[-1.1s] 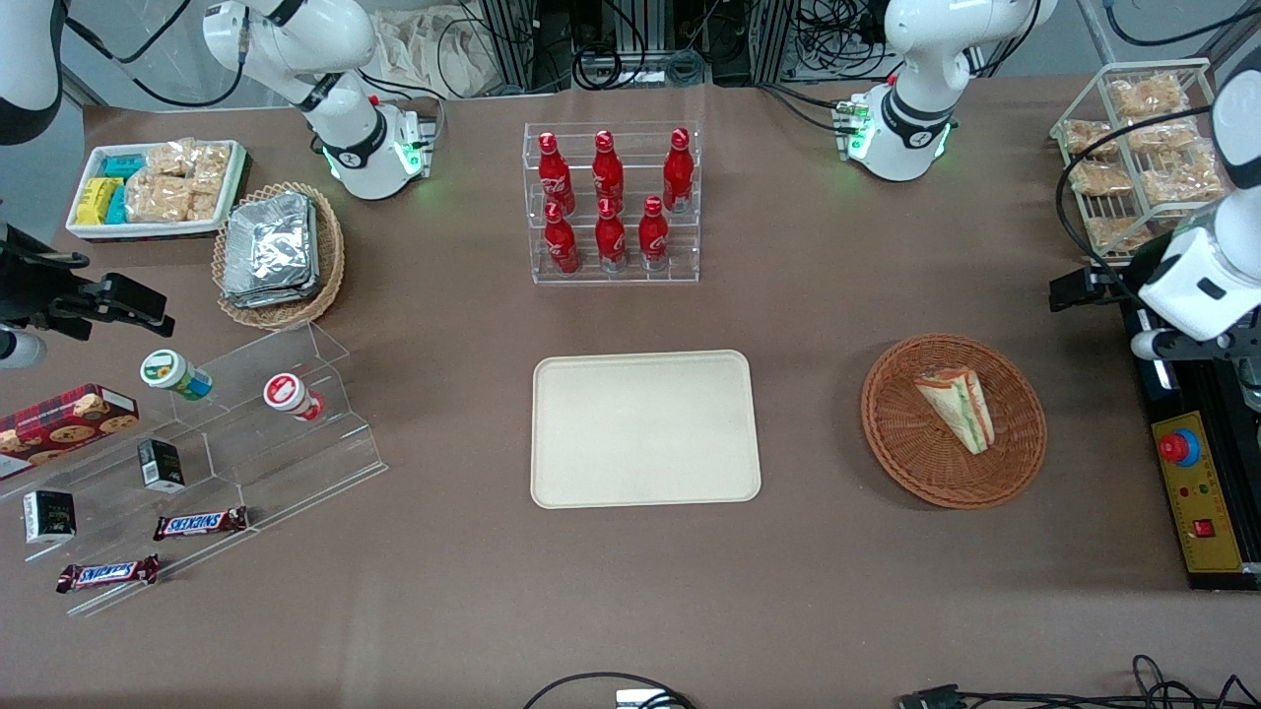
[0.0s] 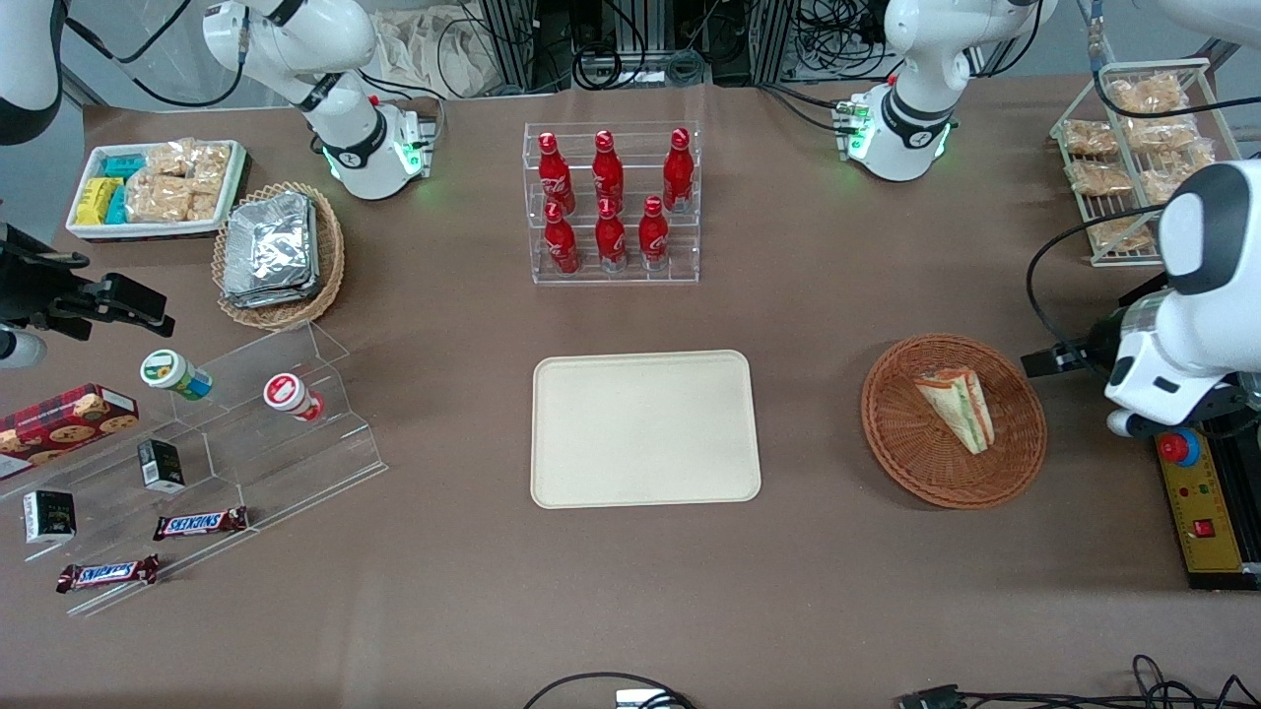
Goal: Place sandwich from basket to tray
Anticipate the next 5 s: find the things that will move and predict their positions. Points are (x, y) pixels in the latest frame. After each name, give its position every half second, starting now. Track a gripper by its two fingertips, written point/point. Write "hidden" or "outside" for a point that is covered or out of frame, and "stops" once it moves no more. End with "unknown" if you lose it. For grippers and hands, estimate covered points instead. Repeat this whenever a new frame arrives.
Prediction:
wrapped triangular sandwich: (959, 406) (959, 406) (959, 406) (963, 409) (988, 408) (907, 412) hidden hidden hidden (723, 423) (723, 423)
gripper: (1028, 363)/(1092, 342) (968, 394)/(1020, 374) (947, 403)/(994, 382) (953, 403)/(974, 391) (994, 399)/(1004, 393) (923, 401)/(935, 397) (745, 398)/(757, 399) (717, 400)/(728, 401) (717, 409)/(740, 411) (728, 408)/(782, 410) (796, 358)/(853, 357)

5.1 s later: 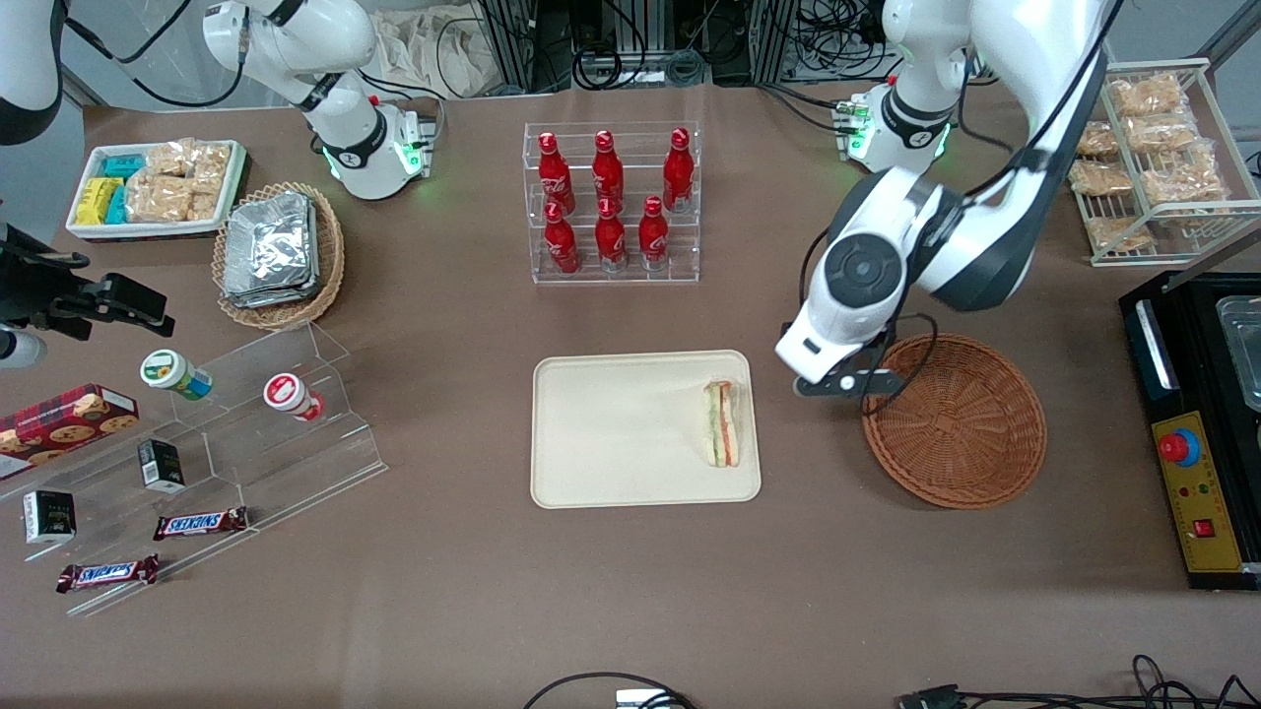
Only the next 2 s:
gripper: (806, 348)/(864, 344) (874, 332)/(939, 323) (965, 328)/(1037, 316) (1008, 334)/(1080, 323) (1029, 338)/(1101, 328)

